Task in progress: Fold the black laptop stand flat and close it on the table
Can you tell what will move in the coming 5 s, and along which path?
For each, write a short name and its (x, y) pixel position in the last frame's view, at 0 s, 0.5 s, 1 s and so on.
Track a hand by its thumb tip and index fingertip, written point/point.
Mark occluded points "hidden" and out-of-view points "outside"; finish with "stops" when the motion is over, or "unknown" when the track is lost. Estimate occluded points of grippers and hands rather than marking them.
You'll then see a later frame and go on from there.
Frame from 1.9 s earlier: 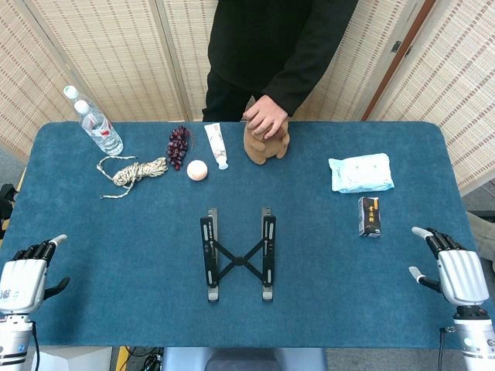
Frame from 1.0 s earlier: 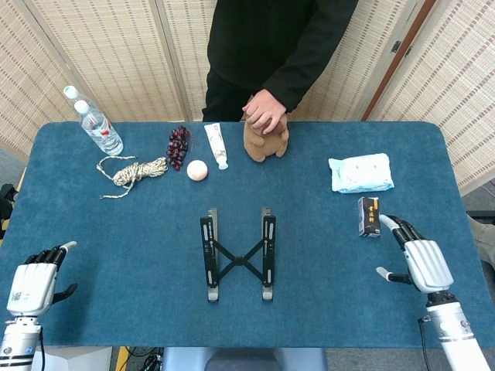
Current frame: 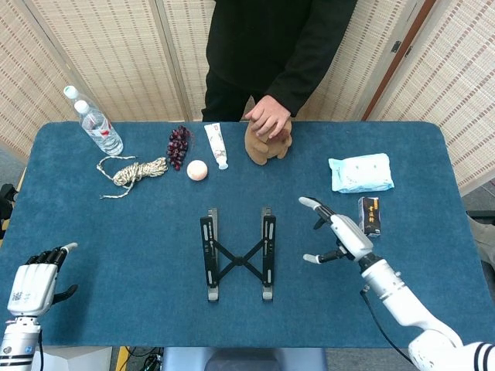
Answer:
right robot hand: (304, 257)/(299, 199) (279, 248)/(272, 191) (268, 248)/(260, 192) (257, 253)/(248, 196) (255, 267)/(241, 209) (265, 287)/(247, 226) (264, 303)/(242, 241) (261, 316)/(236, 253) (262, 318)/(237, 254) (264, 322)/(237, 257) (267, 319)/(240, 255)

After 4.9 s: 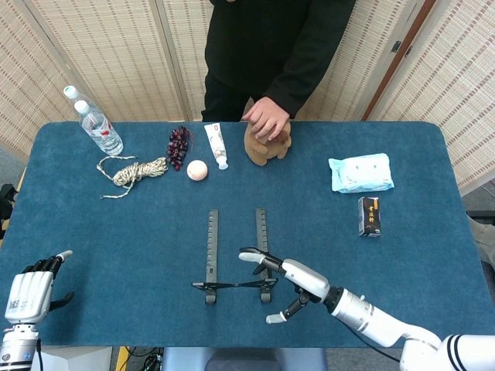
right robot hand: (267, 320)/(239, 256) (269, 317)/(243, 255) (271, 315)/(247, 256) (271, 315)/(248, 258) (271, 316)/(250, 261) (272, 317)/(250, 263) (276, 313)/(256, 259) (288, 300)/(273, 243) (307, 283)/(302, 245) (310, 292)/(308, 270) (310, 322)/(302, 302)
human hand on the right: (242, 118)/(251, 132) (246, 102)/(253, 124) (283, 73)/(287, 85) (280, 73)/(283, 77) (263, 68)/(267, 72) (249, 66)/(253, 69) (239, 64)/(243, 67) stops
human hand on the left: outside outside (203, 2)/(226, 3) (170, 5)/(203, 5) (139, 9)/(172, 8) (125, 4)/(133, 9) (118, 1)/(111, 8) (118, 0)/(111, 5) (115, 1)/(108, 5) (114, 2)/(108, 9) (111, 3)/(113, 12)

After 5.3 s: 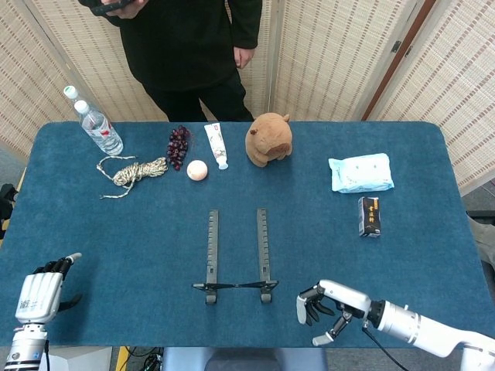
left robot hand: (81, 295)/(81, 254) (81, 296)/(80, 255) (82, 297)/(82, 256) (82, 297)/(81, 256) (82, 297)/(81, 256) (82, 297)/(82, 256) (86, 294)/(86, 253) (108, 280)/(112, 239) (152, 260)/(164, 218) (185, 256)/(205, 221) (203, 261)/(229, 230)
right robot hand: (313, 342)/(302, 322) (325, 369)/(271, 333) (317, 369)/(259, 325) (305, 360)/(256, 308) (301, 341)/(259, 287) (299, 328)/(262, 272) (301, 328)/(264, 272) (302, 315)/(271, 258) (304, 287)/(281, 231) (304, 260)/(284, 209) (295, 251)/(273, 206)
human hand on the left: (108, 3)/(116, 13) (108, 2)/(116, 12) (108, 2)/(116, 12) (108, 2)/(116, 12) (108, 2)/(116, 13) (106, 3)/(114, 14) (103, 4)/(112, 15) (102, 3)/(112, 12) (105, 0)/(115, 4) stops

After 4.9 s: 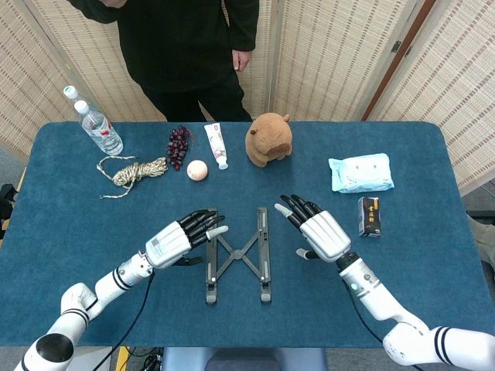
left robot hand: (203, 260)/(227, 228) (204, 265)/(232, 235) (200, 268)/(230, 239) (201, 271)/(232, 241) (202, 273)/(233, 243) (202, 273)/(233, 242) (204, 272)/(234, 241) (207, 274)/(237, 242) (208, 275)/(238, 243) (210, 276)/(241, 243) (213, 275)/(244, 242)
right robot hand: (297, 251)/(275, 206) (288, 251)/(264, 209) (280, 253)/(255, 213) (273, 256)/(244, 220) (274, 255)/(246, 220) (274, 255)/(247, 219) (274, 254)/(247, 218) (273, 254)/(245, 219) (273, 254)/(246, 218) (269, 254)/(240, 219) (263, 255)/(235, 219)
human hand on the left: (103, 0)/(113, 5) (98, 0)/(109, 9) (89, 4)/(100, 18) (101, 11)/(109, 24) (103, 10)/(110, 23) (104, 9)/(111, 22) (104, 9)/(111, 22) (100, 11)/(107, 24) stops

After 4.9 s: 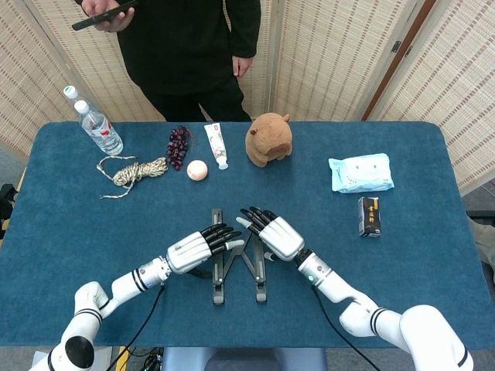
left robot hand: (213, 275)/(244, 242) (216, 277)/(246, 243) (220, 280)/(251, 246) (220, 281)/(251, 247) (211, 272)/(237, 234) (195, 252)/(215, 212) (184, 244)/(203, 201) (170, 237)/(183, 191) (147, 235)/(151, 184) (134, 235)/(131, 184) (130, 233)/(125, 182)
right robot hand: (265, 255)/(237, 219) (258, 255)/(230, 219) (253, 255)/(224, 220) (252, 256)/(224, 221) (263, 256)/(232, 221) (274, 258)/(241, 223) (277, 257)/(244, 222) (276, 256)/(243, 221) (273, 257)/(237, 226) (272, 261)/(228, 240) (270, 259)/(223, 248)
human hand on the right: (236, 74)/(240, 77) (236, 74)/(240, 76) (236, 73)/(240, 76) (236, 73)/(240, 76) (237, 74)/(240, 76) (236, 75)/(240, 77) (236, 75)/(241, 77) (237, 76)/(241, 79) (230, 78)/(236, 84) (213, 76)/(219, 86) (236, 56)/(244, 66)
human hand on the left: (98, 12)/(105, 26) (101, 11)/(108, 24) (102, 9)/(108, 22) (103, 8)/(109, 21) (103, 11)/(110, 24) (102, 13)/(109, 26) (102, 13)/(109, 26) (99, 13)/(106, 26) (97, 11)/(103, 25) (96, 6)/(102, 19) (100, 1)/(103, 11)

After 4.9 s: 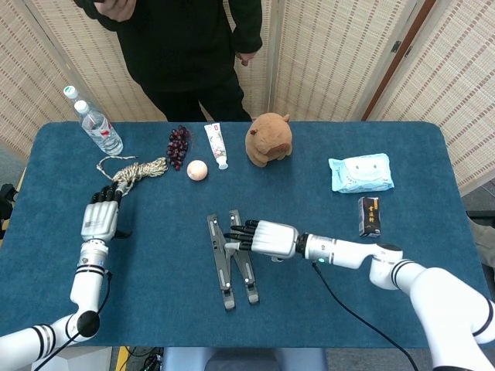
right robot hand: (272, 259)/(225, 246) (263, 261)/(214, 257) (256, 260)/(210, 264) (252, 260)/(207, 264) (251, 259)/(205, 264) (250, 259)/(203, 264) (250, 260)/(203, 265) (250, 260)/(203, 265) (250, 260)/(205, 264) stops
human hand on the right: (237, 56)/(244, 66) (234, 56)/(240, 66) (235, 60)/(239, 69) (234, 63)/(237, 71) (233, 68)/(237, 75) (232, 73)/(236, 79) (231, 76)/(236, 83) stops

